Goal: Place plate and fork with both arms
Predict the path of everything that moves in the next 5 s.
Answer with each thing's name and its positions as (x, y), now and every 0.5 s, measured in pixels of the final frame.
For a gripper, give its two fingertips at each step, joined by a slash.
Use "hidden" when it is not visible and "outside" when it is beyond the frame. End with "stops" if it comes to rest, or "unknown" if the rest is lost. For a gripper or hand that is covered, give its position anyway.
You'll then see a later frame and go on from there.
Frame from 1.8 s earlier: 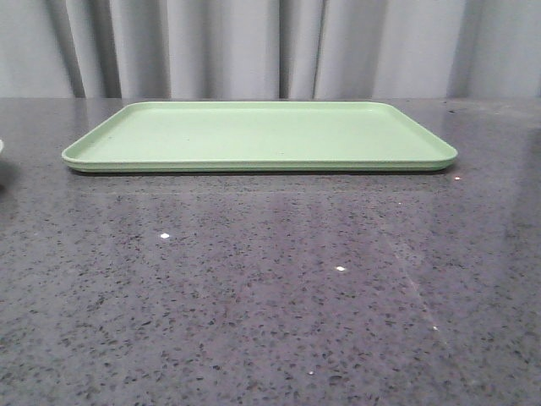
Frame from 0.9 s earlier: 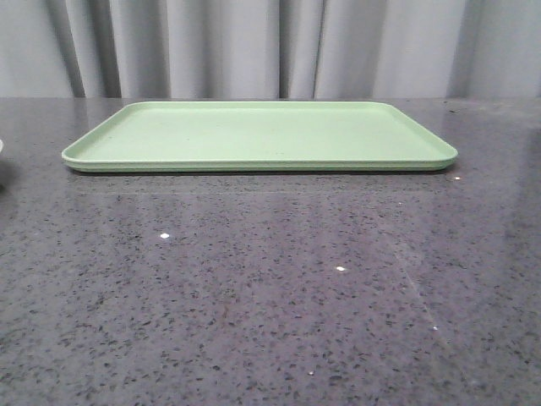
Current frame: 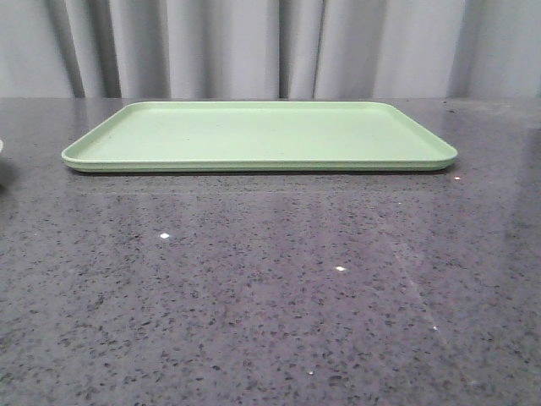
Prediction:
pale pink plate: (2, 146) (2, 146) (2, 146) (1, 146) (2, 146) (5, 148) (5, 132) (14, 62) (51, 27) (155, 36) (240, 62)
yellow fork: hidden hidden hidden hidden hidden hidden hidden (3, 14) (54, 13) (201, 25) (274, 58)
light blue spoon: hidden hidden hidden hidden hidden hidden hidden hidden (8, 9) (152, 28) (231, 58)
robot's left gripper: outside outside outside outside outside outside outside outside outside (76, 52)/(78, 50) (168, 74)/(170, 73)

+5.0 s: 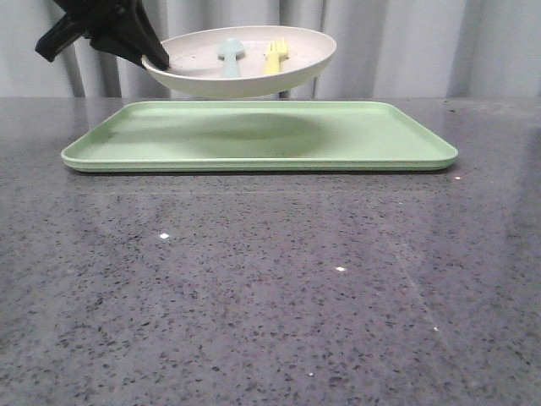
pale pink plate: (240, 62) (245, 83) (249, 103) (253, 120) (252, 122) stops
yellow fork: (274, 58) (277, 80) (281, 102) (283, 119) stops
light blue spoon: (231, 58) (235, 78) (240, 99) (243, 116) (243, 117) (243, 119) stops
robot's left gripper: (168, 74)/(170, 73) (182, 113)/(184, 112) (190, 122)/(192, 121) (185, 125)/(187, 124) (185, 126)/(187, 125) (187, 134)/(189, 133) (182, 138)/(193, 132) (174, 142)/(201, 128) (129, 101)/(159, 89) outside outside

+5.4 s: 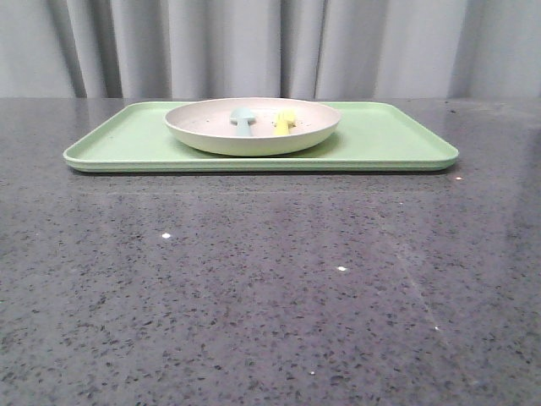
yellow fork: (283, 124) (283, 124) (283, 124) (283, 124) (283, 124) (283, 124) (283, 124) (283, 124) (284, 123) (285, 123) (284, 112)
robot's right gripper: outside outside outside outside (332, 31)/(375, 37) (297, 85)/(340, 86) (288, 119)/(330, 119) (281, 129)/(322, 129) (280, 145)/(319, 144) (294, 145)/(305, 145) (298, 142)/(305, 142)

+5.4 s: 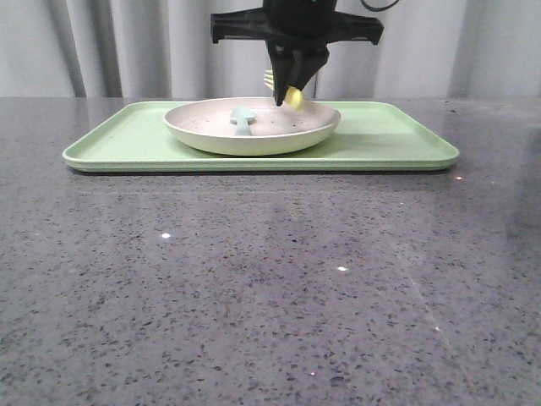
yellow fork: (285, 90) (360, 39) (376, 79) (368, 109) (368, 122) (367, 129) (364, 140) stops
robot's right gripper: (296, 109)/(304, 109) (371, 59)/(379, 59) (387, 109)/(395, 109) (381, 137)/(389, 137) (379, 143)/(387, 143) (380, 144)/(388, 144) (376, 145)/(394, 145) (386, 123)/(405, 123) (478, 28)/(501, 25) outside outside

